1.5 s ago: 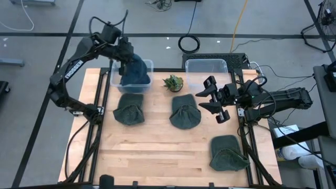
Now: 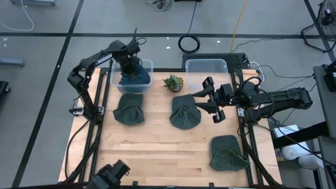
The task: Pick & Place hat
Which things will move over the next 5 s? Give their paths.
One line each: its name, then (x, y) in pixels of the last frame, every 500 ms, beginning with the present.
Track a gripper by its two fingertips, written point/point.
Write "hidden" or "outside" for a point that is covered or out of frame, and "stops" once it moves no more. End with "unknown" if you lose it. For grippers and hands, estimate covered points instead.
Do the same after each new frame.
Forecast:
robot's left gripper: (128, 77)/(128, 77) (129, 81)/(129, 81) (128, 79)/(131, 82) (127, 69)/(134, 75) (124, 65)/(132, 71) (131, 66)/(138, 75) (138, 83)/(141, 95) (139, 103)/(141, 115) (135, 111)/(139, 122) (136, 105)/(145, 112) (139, 105)/(148, 109)
robot's right gripper: (195, 103)/(193, 96) (195, 103)/(193, 96) (195, 104)/(192, 96) (195, 104)/(192, 96) (194, 102)/(192, 95) (193, 98)/(192, 84) (189, 96)/(191, 80) (188, 94)/(191, 79) (188, 94)/(191, 80) (188, 97)/(190, 81) (189, 97)/(190, 82)

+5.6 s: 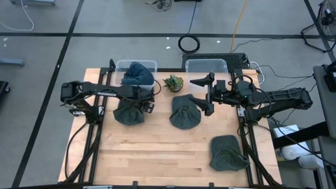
dark green cap: (130, 110) (129, 110) (132, 114) (142, 120) (154, 115) (152, 101) (148, 84) (145, 66) (150, 54) (154, 50) (150, 38)
robot's left gripper: (137, 104)/(145, 107) (138, 106)/(143, 108) (141, 114)/(142, 114) (151, 122)/(151, 122) (157, 114)/(157, 114) (152, 99)/(152, 99) (145, 86)/(145, 86) (136, 68)/(136, 69) (138, 63)/(138, 64) (142, 58)/(142, 58) (137, 48)/(137, 48)
robot's right gripper: (189, 97)/(190, 82) (189, 98)/(190, 82) (189, 98)/(190, 82) (190, 95)/(190, 81) (191, 93)/(192, 78) (192, 92)/(192, 78) (192, 93)/(192, 78) (196, 84)/(192, 76) (189, 71)/(189, 67) (168, 67)/(171, 60) (169, 70)/(171, 58)

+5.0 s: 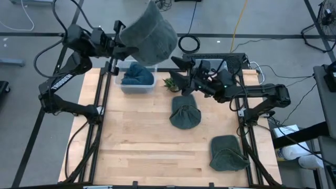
dark green cap: (150, 37) (152, 42) (154, 48) (156, 54) (180, 61) (203, 68) (215, 66) (225, 62) (214, 61) (210, 61) (206, 68)
robot's left gripper: (137, 48)/(137, 48) (138, 55)/(138, 56) (142, 58)/(142, 58) (142, 60)/(140, 64) (145, 55)/(141, 62) (146, 56)/(142, 63) (146, 56)/(142, 63) (146, 57)/(142, 64) (146, 57)/(142, 64) (146, 57)/(142, 64) (144, 60)/(141, 68)
robot's right gripper: (169, 70)/(171, 58) (169, 74)/(169, 60) (169, 81)/(168, 72) (176, 73)/(176, 73) (206, 63)/(206, 63) (212, 63)/(213, 63) (212, 55)/(212, 54) (217, 53)/(217, 53) (212, 53)/(212, 52) (211, 53)/(211, 53) (206, 62)/(206, 62)

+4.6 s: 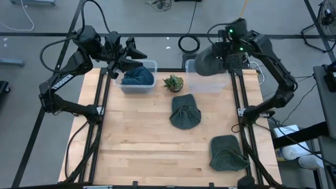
dark green cap: (210, 61) (205, 70) (203, 73) stops
robot's left gripper: (146, 57)/(142, 64) (143, 61)/(140, 68) (142, 65)/(139, 73) stops
robot's right gripper: (210, 54)/(210, 54) (205, 63)/(205, 63) (203, 64)/(203, 64) (202, 67)/(202, 67) (205, 75)/(205, 74) (207, 73)/(207, 73) (208, 74)/(208, 71) (210, 71)/(213, 63) (212, 67)/(217, 58) (205, 77)/(209, 68) (199, 96)/(202, 85)

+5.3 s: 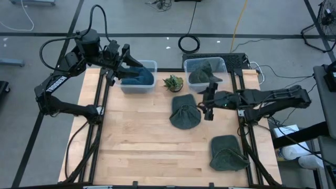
dark green cap: (185, 112) (185, 112) (185, 112) (185, 112) (185, 112) (185, 112) (186, 111) (184, 113) (181, 106) (183, 82) (189, 64)
robot's left gripper: (142, 66)/(139, 74) (142, 67)/(139, 73) (142, 68)/(139, 74) (141, 75)/(138, 81) (141, 75)/(138, 81) (141, 75)/(138, 81) (140, 76)/(138, 82) (129, 82)/(127, 89) (125, 81)/(124, 88) (122, 82)/(122, 88) (120, 85)/(121, 90)
robot's right gripper: (195, 105)/(197, 94) (190, 118)/(190, 107) (189, 129)/(188, 118) (189, 132)/(188, 122) (189, 131)/(188, 122) (190, 127)/(190, 119) (189, 126)/(189, 125) (188, 118)/(188, 118) (188, 100)/(188, 100) (191, 80)/(191, 80) (198, 53)/(198, 53)

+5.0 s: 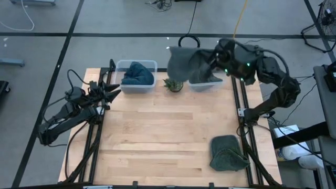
dark green cap: (189, 63) (202, 50) (204, 49) (204, 51) (205, 55) (205, 61) (204, 66) (204, 69) (203, 72) stops
robot's left gripper: (120, 85)/(121, 90) (121, 85)/(123, 90) (118, 83)/(121, 86) (124, 85)/(127, 88) (125, 86)/(128, 89) stops
robot's right gripper: (199, 51)/(199, 51) (210, 39)/(210, 39) (212, 40)/(212, 40) (211, 41)/(211, 41) (214, 48)/(214, 48) (207, 54)/(207, 54) (210, 55)/(210, 55) (211, 67)/(211, 67) (215, 74)/(215, 74) (213, 77)/(214, 77) (210, 72)/(219, 69)

